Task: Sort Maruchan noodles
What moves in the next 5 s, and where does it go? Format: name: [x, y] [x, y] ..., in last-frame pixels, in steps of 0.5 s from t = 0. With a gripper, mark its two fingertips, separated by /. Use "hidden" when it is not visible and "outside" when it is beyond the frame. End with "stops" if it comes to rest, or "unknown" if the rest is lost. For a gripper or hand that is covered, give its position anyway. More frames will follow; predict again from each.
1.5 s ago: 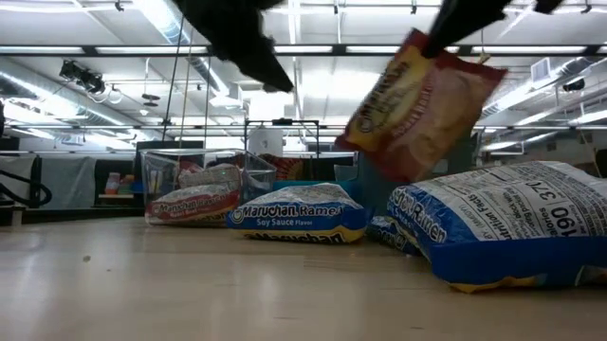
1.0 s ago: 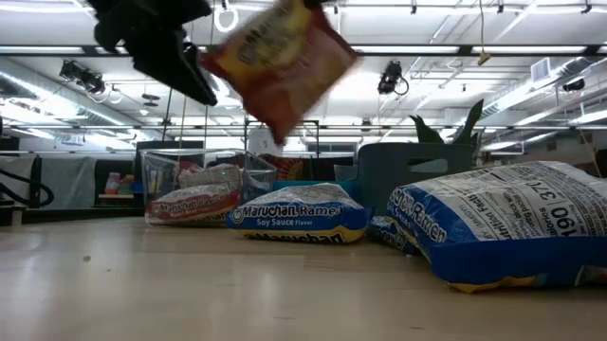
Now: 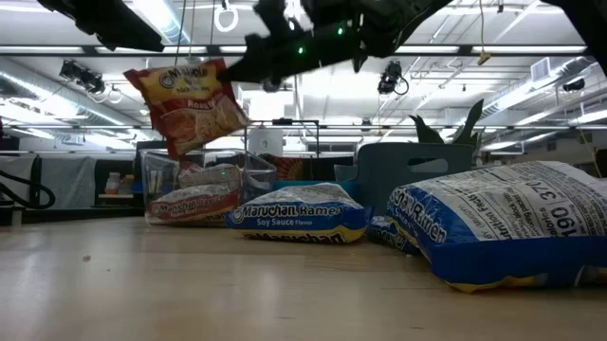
red Maruchan ramen packet: [188, 106] [199, 126] [211, 146] [215, 154] [215, 157] [203, 169] stops
blue Maruchan ramen packet: [300, 214] [300, 214] [300, 214] [300, 214] [300, 214] [300, 214] [300, 214] [300, 214] [300, 213] [301, 212] [308, 142]
robot's left gripper: [165, 50]/[162, 42] [159, 69]/[157, 59] [173, 93]/[174, 86] [200, 125]/[202, 126] [212, 138]/[213, 132] [200, 172]/[201, 172] [244, 102]/[242, 95] [274, 143]/[268, 140] [325, 192]/[320, 191] [319, 201]/[317, 201] [315, 123]/[315, 123]
robot's right gripper: [221, 74]/[221, 74] [248, 130]/[251, 131] [260, 95]/[262, 99] [264, 127]/[266, 126] [274, 127]/[276, 125] [297, 61]/[297, 63] [359, 46]/[358, 51] [409, 115]/[408, 115] [430, 103]/[428, 101] [431, 80]/[430, 77] [437, 99]/[438, 98]

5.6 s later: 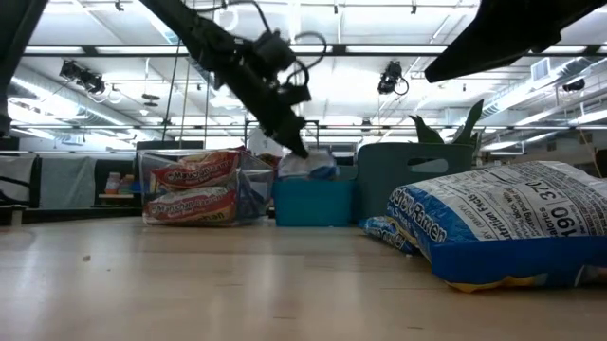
blue Maruchan ramen packet: [308, 170] [308, 188] [308, 191] [308, 193] [308, 194] [308, 194] [308, 194] [308, 194] [308, 194] hidden hidden
blue Maruchan ramen packet: [417, 231] [417, 231] [417, 231] [417, 231] [417, 231] [416, 232] [405, 209] [343, 148] [312, 141] [306, 182] [309, 182]
robot's left gripper: [308, 154]/[308, 154] [306, 156]/[310, 158] [343, 140]/[341, 136] [367, 196]/[373, 194] [396, 208]/[403, 206] [387, 228]/[394, 231] [388, 207]/[389, 207] [338, 94]/[338, 93] [310, 99]/[310, 99] [299, 158]/[299, 158] [301, 163]/[302, 164]
robot's right gripper: [427, 76]/[428, 79] [427, 77]/[427, 79] [467, 92]/[462, 94] [474, 93]/[470, 93] [460, 82]/[459, 84] [463, 61]/[461, 66] [467, 46]/[464, 51] [460, 45]/[457, 46] [445, 52]/[445, 51] [442, 45]/[441, 47] [442, 40]/[442, 45]

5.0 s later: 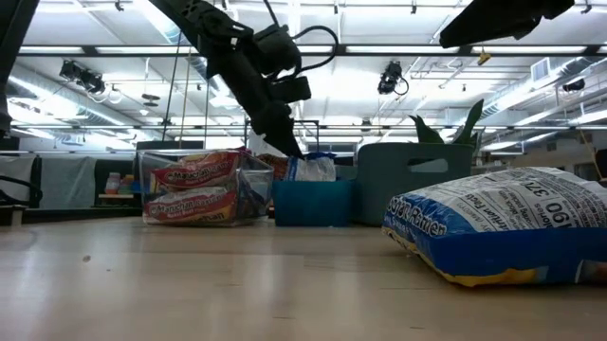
blue Maruchan ramen packet: [505, 227] [505, 227] [505, 227] [505, 227] [489, 219] [464, 206] [439, 193] [389, 201] [333, 215] [310, 221] [310, 221]
robot's left gripper: [303, 163]/[303, 163] [300, 131]/[301, 138] [348, 134]/[345, 121] [382, 190]/[388, 174] [399, 229]/[408, 220] [399, 234]/[400, 233] [380, 148]/[380, 148] [332, 71]/[332, 71] [302, 110]/[297, 100] [283, 135]/[255, 140] [272, 188]/[248, 203]
robot's right gripper: [442, 41]/[442, 46] [440, 47]/[440, 50] [437, 60]/[437, 61] [427, 59]/[427, 58] [422, 58]/[422, 58] [421, 55]/[421, 56] [423, 57]/[422, 58] [424, 59]/[423, 59] [426, 59]/[425, 60] [432, 61]/[431, 62] [425, 65]/[425, 65]

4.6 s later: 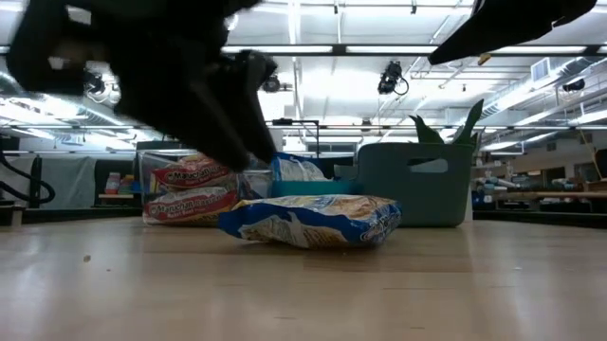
blue Maruchan ramen packet: [310, 221] [310, 221] [325, 221] [329, 172] [340, 133] [318, 145] [306, 159] [311, 165] [312, 180] stops
robot's left gripper: [275, 158]/[248, 165] [265, 196]/[240, 215] [269, 237]/[260, 246] [296, 148]/[296, 148] [322, 107]/[322, 107] [312, 111]/[312, 111] [288, 142]/[289, 142] [303, 128]/[303, 128] [291, 165]/[292, 165] [294, 170]/[299, 169] [279, 133]/[283, 130]
robot's right gripper: [431, 61]/[430, 62] [425, 65]/[424, 65] [423, 61]/[422, 62] [423, 62]/[423, 63] [421, 63]/[421, 64] [420, 62]/[420, 63] [418, 57]/[418, 58] [418, 56]/[417, 57] [418, 57]/[418, 58] [418, 56]/[418, 58] [441, 59]/[440, 61]

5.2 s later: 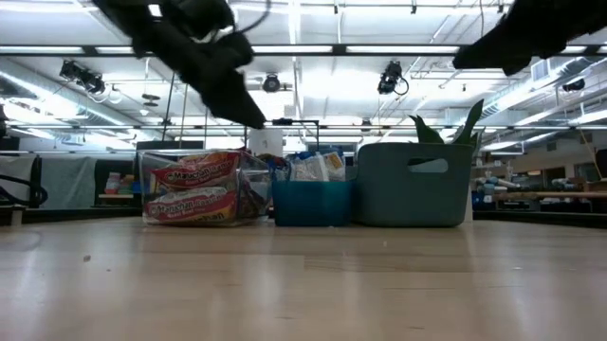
robot's left gripper: [264, 129]/[267, 124] [226, 105]/[223, 92] [199, 88]/[194, 79] [173, 85]/[167, 76] [163, 79]/[156, 70] stops
robot's right gripper: [453, 63]/[451, 64] [467, 60]/[467, 60] [485, 67]/[485, 67] [478, 64]/[478, 64] [474, 80]/[473, 81] stops

